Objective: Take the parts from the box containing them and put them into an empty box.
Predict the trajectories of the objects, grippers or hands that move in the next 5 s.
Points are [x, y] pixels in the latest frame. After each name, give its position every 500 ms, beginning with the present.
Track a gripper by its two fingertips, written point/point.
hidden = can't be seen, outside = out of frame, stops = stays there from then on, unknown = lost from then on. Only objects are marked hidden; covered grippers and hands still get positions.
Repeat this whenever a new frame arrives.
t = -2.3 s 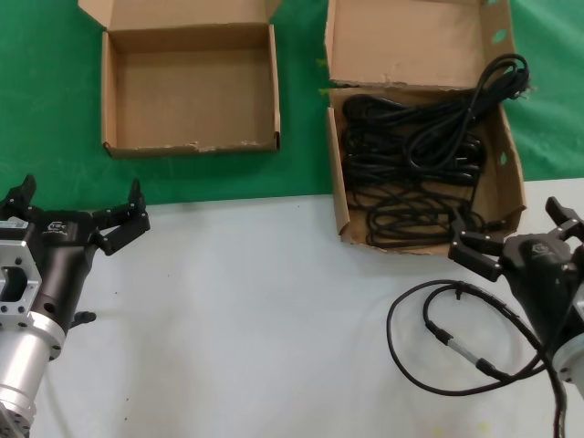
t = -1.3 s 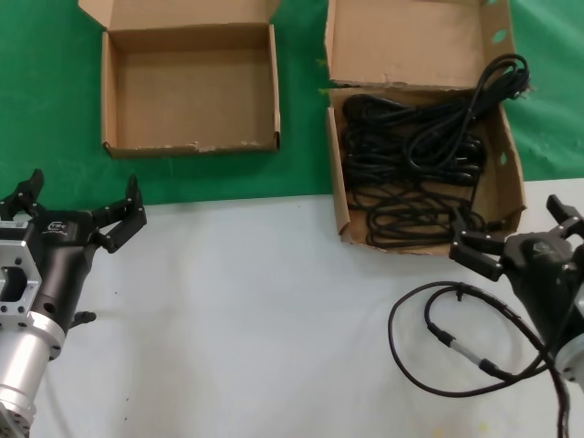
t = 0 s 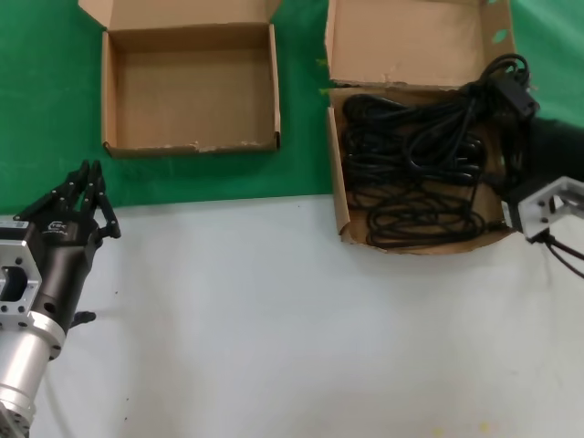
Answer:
bundled black power cable: [466, 114] [466, 114] [464, 112] [452, 93] [439, 73] [357, 56] [230, 39] [202, 93] [202, 107] stops
robot's right gripper: [486, 175]/[465, 91] [487, 153]/[458, 79] [480, 142]/[456, 88] [471, 121]/[461, 98] [464, 102]/[459, 91] [354, 24]/[349, 9] [228, 29]/[223, 14] [208, 72]/[201, 54] [276, 13]/outside [345, 9]/outside [346, 43]/outside

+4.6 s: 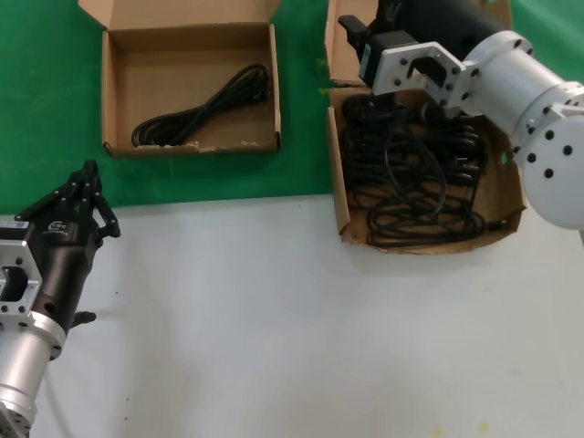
robot's left gripper: [87, 162]/[94, 162] [80, 164]/[98, 164] [66, 167]/[108, 168] [42, 175]/[123, 177] [29, 181]/[129, 184] [26, 184]/[129, 186] stops
robot's right gripper: [346, 13]/outside [347, 52]/outside [355, 91]/outside [375, 126]/[458, 54] [406, 160]/[499, 113] [443, 198]/[538, 177] [451, 207]/[546, 191] stops

